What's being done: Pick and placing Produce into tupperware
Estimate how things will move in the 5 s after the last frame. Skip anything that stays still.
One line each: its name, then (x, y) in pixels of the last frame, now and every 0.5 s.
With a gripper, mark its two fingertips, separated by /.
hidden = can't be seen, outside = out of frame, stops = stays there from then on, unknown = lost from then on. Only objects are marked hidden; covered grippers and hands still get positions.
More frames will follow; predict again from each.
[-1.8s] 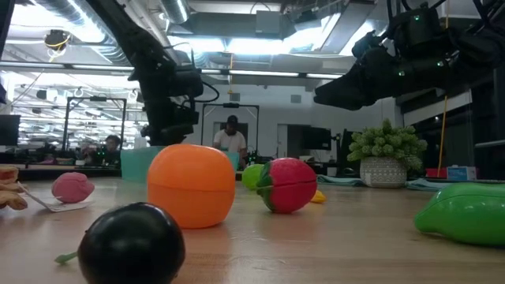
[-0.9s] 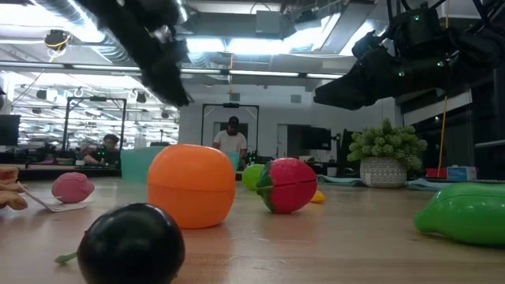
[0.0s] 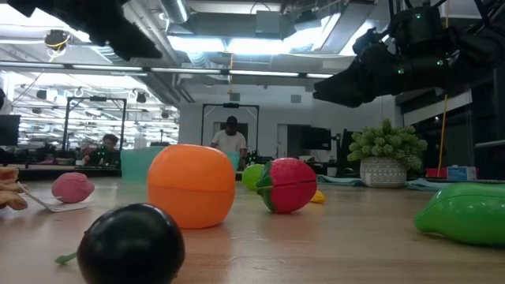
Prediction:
pink toy fruit: (73, 188) (73, 188) (73, 188) (73, 188) (73, 188) (73, 188) (77, 188) (83, 189) (85, 188) (86, 187) (98, 165)
robot's left gripper: (161, 56)/(153, 48) (147, 60)/(135, 51) (128, 85)/(114, 73) (114, 111)/(100, 103) (111, 122)/(99, 117) (78, 147)/(61, 143) (74, 183)/(54, 185) (81, 190)/(61, 193) (97, 187)/(76, 189) (86, 189)/(78, 190) (87, 170)/(83, 170)
robot's right gripper: (314, 87)/(313, 96) (314, 88)/(313, 97) (315, 92)/(314, 99) (317, 100)/(315, 106) stops

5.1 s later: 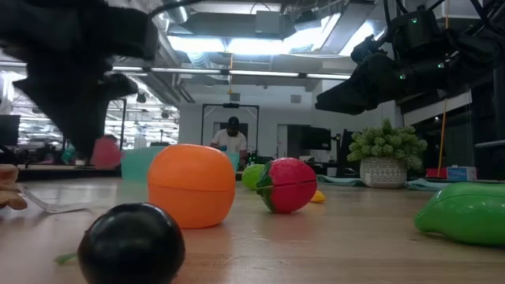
pink toy fruit: (104, 154) (163, 84) (196, 73) (194, 74) (192, 78) (187, 88) (184, 98) (185, 107) (173, 106) (170, 129) hidden
robot's left gripper: (96, 156)/(93, 156) (155, 88)/(155, 88) (194, 79)/(194, 79) (194, 78)/(194, 78) (193, 84)/(193, 84) (188, 94)/(188, 94) (184, 101)/(184, 101) (183, 114)/(183, 114) (169, 109)/(169, 109) (166, 131)/(166, 131) (161, 160)/(161, 160)

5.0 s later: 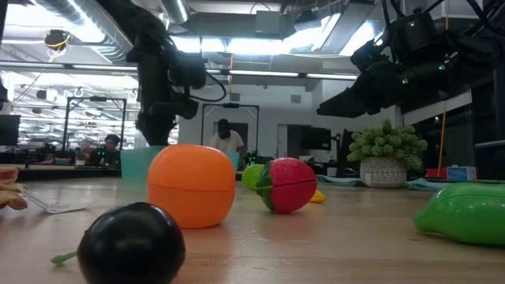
robot's left gripper: (161, 160)/(161, 160) (164, 162)/(165, 162) (188, 122)/(189, 120) (203, 82)/(204, 78) (187, 103)/(184, 100) (185, 104)/(180, 99) (187, 90)/(173, 84) (191, 99)/(174, 95) (199, 110)/(180, 106) (200, 100)/(181, 93) (204, 105)/(185, 99)

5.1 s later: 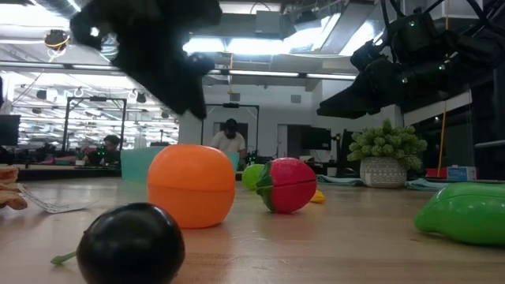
small dark red toy fruit: hidden hidden hidden hidden hidden (181, 125) (187, 102) (193, 92) (191, 76) (189, 84) hidden
robot's left gripper: (202, 118)/(181, 114) (188, 174)/(163, 180) (188, 192)/(161, 201) (189, 193)/(165, 200) (181, 194)/(166, 198) (187, 135)/(178, 135) (192, 106)/(188, 105) (201, 93)/(198, 90) (199, 76)/(196, 72) (197, 84)/(199, 82) (186, 92)/(191, 90)

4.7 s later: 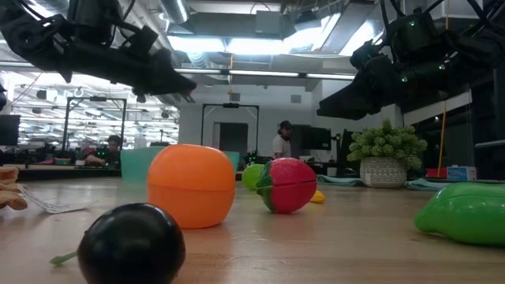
robot's left gripper: (190, 89)/(195, 87) (184, 94)/(190, 92) (194, 104)/(200, 103) (199, 117)/(204, 117) (192, 110)/(196, 109) (192, 133)/(195, 133) (202, 160)/(204, 162) (203, 162)/(205, 163) (202, 161)/(206, 163) (204, 158)/(207, 160) (201, 112)/(204, 113)

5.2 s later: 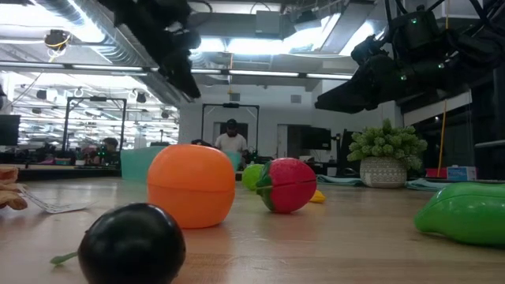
robot's left gripper: (196, 97)/(198, 97) (188, 89)/(188, 86) (178, 71)/(167, 65) (175, 65)/(163, 58) (177, 67)/(164, 60) (171, 73)/(157, 66) (167, 49)/(153, 42) (157, 29)/(133, 16) (134, 10)/outside (151, 46)/(106, 23) (170, 46)/(121, 17)
robot's right gripper: (318, 99)/(315, 106) (318, 99)/(315, 105) (317, 97)/(314, 104) (318, 99)/(315, 106) (319, 100)/(316, 109) (323, 112)/(320, 120) (323, 111)/(320, 121) (323, 112)/(320, 121) (324, 114)/(321, 123) (326, 120)/(323, 128) (327, 122)/(324, 130)

